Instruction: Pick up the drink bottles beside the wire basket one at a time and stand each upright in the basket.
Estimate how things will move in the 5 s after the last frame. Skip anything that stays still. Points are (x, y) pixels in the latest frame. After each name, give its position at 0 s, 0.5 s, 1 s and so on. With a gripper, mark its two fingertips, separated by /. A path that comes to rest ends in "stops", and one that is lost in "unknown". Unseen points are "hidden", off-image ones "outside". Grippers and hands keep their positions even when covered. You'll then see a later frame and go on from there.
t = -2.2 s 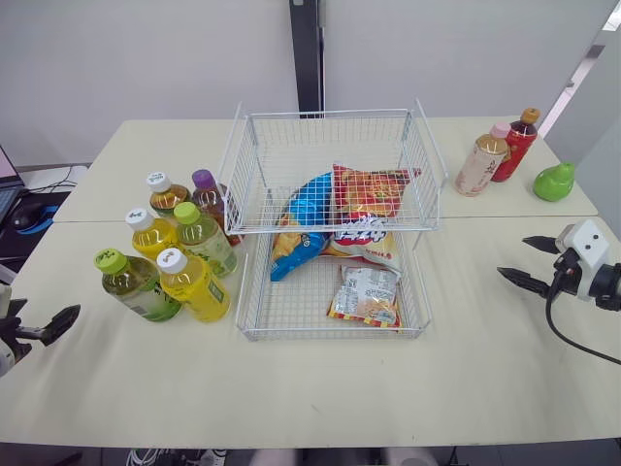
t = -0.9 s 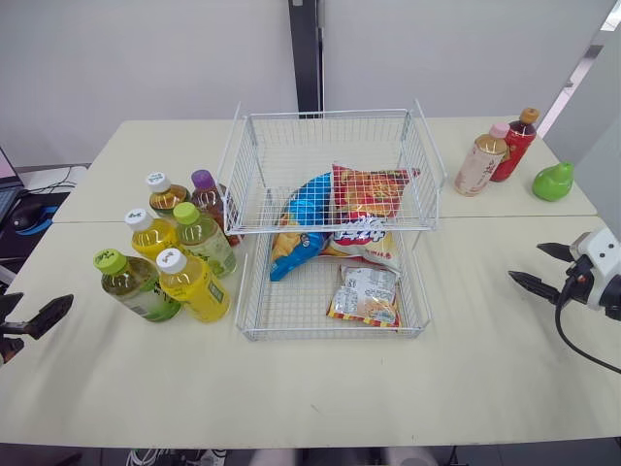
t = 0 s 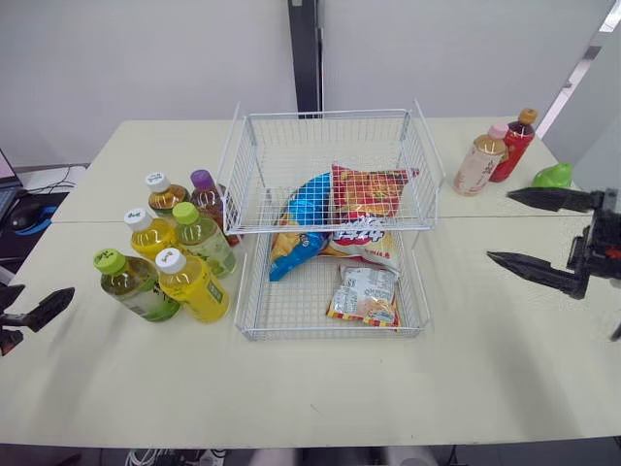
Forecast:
green tea bottle with green cap: (140, 287) (142, 285) (145, 284) (142, 285) (142, 285) (132, 285) (122, 203) (115, 66) (292, 71) (369, 102) (376, 108)
left gripper: (25, 285)/(75, 287) (20, 290)/(70, 293) (38, 269)/(89, 277) (80, 237)/(130, 249) (100, 245)/(143, 251) (91, 247)/(131, 252) (71, 154)/(110, 157) (53, 0)/(89, 0) (277, 6)/(302, 10) (377, 33)/(394, 52) (385, 35)/(407, 55)
right gripper: (506, 194)/(487, 253) (429, 190)/(429, 262) (407, 198)/(411, 267) (403, 204)/(408, 276) (404, 199)/(408, 271) (406, 185)/(407, 255) (423, 173)/(420, 240) (450, 166)/(443, 230) (464, 163)/(448, 222) (484, 156)/(456, 208) (506, 133)/(469, 181)

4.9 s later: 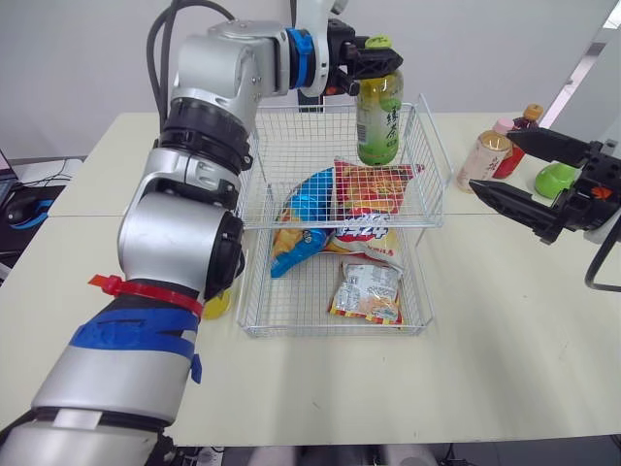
green tea bottle with green cap: (379, 107) (365, 111) (362, 111) (361, 111) (363, 112) stops
yellow juice bottle with white cap: hidden hidden (154, 241) (154, 241) (157, 240) (161, 238) (161, 238) (161, 238) (139, 227) (101, 210) (64, 192)
left gripper: (387, 41)/(404, 60) (377, 11)/(418, 34) (258, 51)/(291, 78) (116, 130)/(152, 155) (59, 189)/(104, 206) (68, 218)/(119, 225) (110, 205)/(160, 210) (129, 203)/(169, 207) (108, 186)/(142, 190) (64, 160)/(99, 165) (19, 133)/(55, 139)
right gripper: (506, 134)/(469, 182) (507, 131)/(470, 177) (496, 132)/(462, 182) (453, 141)/(435, 200) (413, 159)/(409, 224) (388, 180)/(395, 247) (389, 178)/(395, 243) (390, 174)/(395, 238) (395, 167)/(399, 231) (403, 160)/(405, 223) (411, 152)/(411, 215)

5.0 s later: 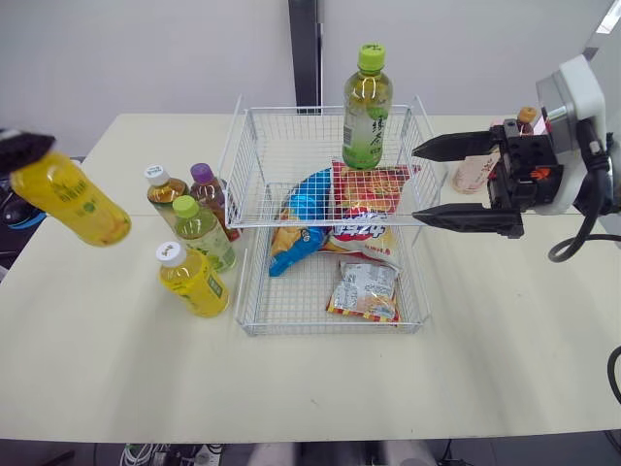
green tea bottle with green cap: (367, 114) (363, 110) (355, 110) (354, 110) (356, 110) (358, 111) (359, 111) (363, 112) stops
yellow juice bottle with white cap: (64, 192) (151, 87) (260, 80) (301, 102) (307, 106) (312, 110) (312, 110) (319, 111) stops
amber tea bottle with white cap: (175, 204) (171, 204) (164, 205) (162, 206) (162, 206) (162, 206) (163, 206) (167, 205) (177, 203) (173, 204) (168, 203)
yellow-labelled pear drink bottle: (195, 281) (190, 283) (185, 286) (183, 286) (183, 286) (183, 286) (184, 286) (188, 282) (195, 278) (192, 280) (190, 281)
pale green drink bottle with green cap: (206, 235) (200, 236) (195, 238) (193, 239) (193, 239) (193, 239) (194, 238) (198, 236) (206, 233) (202, 235) (201, 236)
left gripper: (19, 133)/(55, 139) (112, 26)/(142, 29) (250, 17)/(274, 30) (298, 22)/(321, 44) (294, 10)/(321, 34) (251, 3)/(285, 29) (74, 41)/(115, 63) (10, 158)/(31, 167) (62, 185)/(113, 189) (113, 166)/(160, 171) (134, 169)/(177, 175)
right gripper: (411, 152)/(411, 215) (430, 153)/(425, 214) (445, 153)/(434, 211) (454, 152)/(439, 208) (458, 150)/(442, 206) (456, 148)/(440, 203) (428, 144)/(416, 201) (404, 154)/(397, 211) (390, 157)/(385, 218) stops

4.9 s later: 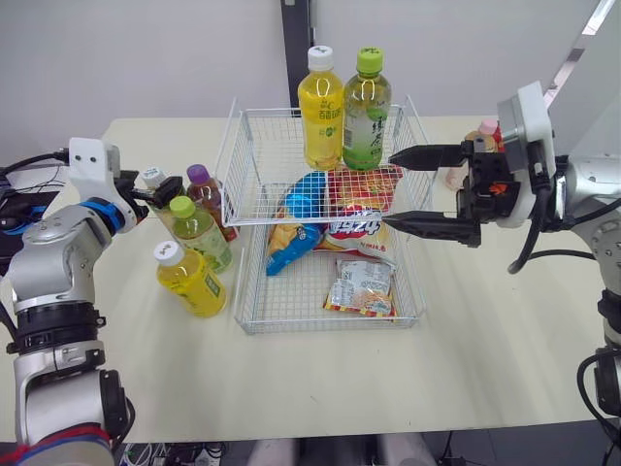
amber tea bottle with white cap: (172, 204) (152, 201) (132, 198) (111, 171) (111, 68) (203, 56) (263, 81) (270, 99) (273, 110) (268, 111) (267, 112)
left gripper: (138, 171)/(181, 177) (118, 162)/(159, 169) (98, 154)/(136, 161) (76, 117)/(111, 124) (71, 0)/(105, 0) (182, 0)/(210, 3) (260, 6)/(282, 22) (268, 27)/(290, 46) (248, 36)/(274, 59) (185, 27)/(220, 57) (79, 99)/(129, 125)
right gripper: (388, 159)/(381, 218) (395, 153)/(386, 212) (402, 146)/(391, 205) (413, 137)/(399, 195) (433, 125)/(417, 183) (434, 140)/(421, 198) (438, 138)/(423, 196) (439, 137)/(422, 193) (438, 137)/(421, 193) (435, 141)/(419, 197) (410, 156)/(404, 216)

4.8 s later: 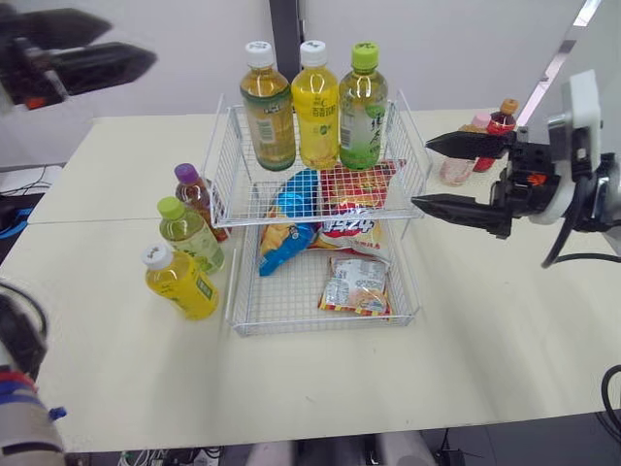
green tea bottle with green cap: (361, 111) (361, 111) (372, 116) (372, 116) (372, 116) (373, 115) (374, 114) (372, 112) (365, 108) stops
yellow juice bottle with white cap: (315, 110) (315, 110) (328, 116) (328, 116) (328, 114) (328, 113) (328, 112) (325, 110) (317, 107) stops
amber tea bottle with white cap: (267, 112) (267, 112) (281, 116) (281, 116) (281, 115) (281, 114) (281, 113) (278, 111) (269, 110) stops
yellow-labelled pear drink bottle: (181, 283) (181, 283) (193, 278) (193, 278) (177, 261) (156, 240) (135, 220) (208, 126) (298, 117) (340, 138) (342, 136)
pale green drink bottle with green cap: (191, 237) (191, 237) (204, 233) (204, 233) (203, 233) (202, 233) (201, 233) (198, 233) (190, 235) stops
left gripper: (113, 25)/(157, 57) (29, 210)/(86, 226) (109, 255)/(163, 266) (142, 232)/(199, 236) (135, 206)/(187, 212) (118, 179)/(164, 190) (100, 153)/(141, 168) (180, 49)/(216, 54) (295, 40)/(323, 57) (351, 64)/(375, 92) (354, 40)/(382, 72)
right gripper: (425, 144)/(410, 199) (388, 175)/(394, 242) (366, 196)/(379, 264) (367, 193)/(381, 262) (370, 190)/(383, 258) (374, 186)/(385, 254) (377, 183)/(388, 249) (396, 175)/(400, 237) (417, 166)/(414, 225) (428, 161)/(420, 219) (431, 158)/(421, 217)

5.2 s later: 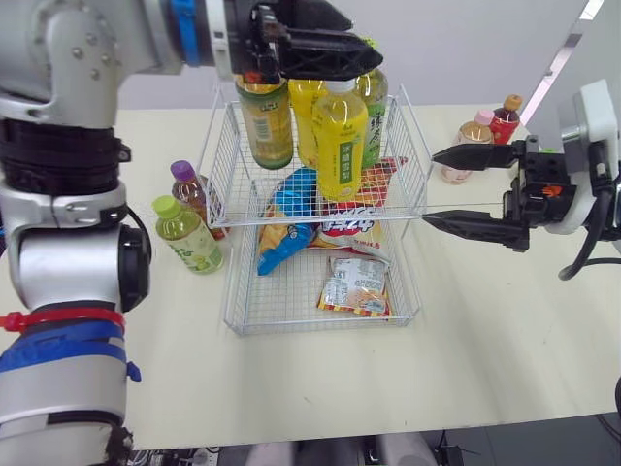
pale green drink bottle with green cap: (189, 235) (192, 234) (194, 232) (196, 231) (194, 232) (193, 232) (193, 232) (193, 233) (101, 122) (227, 89) (283, 132)
left gripper: (353, 25)/(383, 59) (242, 97)/(281, 124) (130, 169)/(180, 189) (52, 225)/(108, 237) (109, 212)/(161, 219) (153, 201)/(198, 207) (166, 193)/(196, 198) (163, 191)/(193, 196) (53, 33)/(95, 51) (215, 0)/(245, 3) (286, 58)/(310, 81)
right gripper: (432, 157)/(422, 217) (411, 164)/(406, 224) (390, 171)/(389, 232) (374, 177)/(377, 238) (374, 177)/(377, 238) (374, 178)/(377, 239) (374, 179)/(377, 242) (378, 174)/(381, 238) (396, 167)/(396, 228) (402, 168)/(399, 228) (407, 162)/(400, 221)

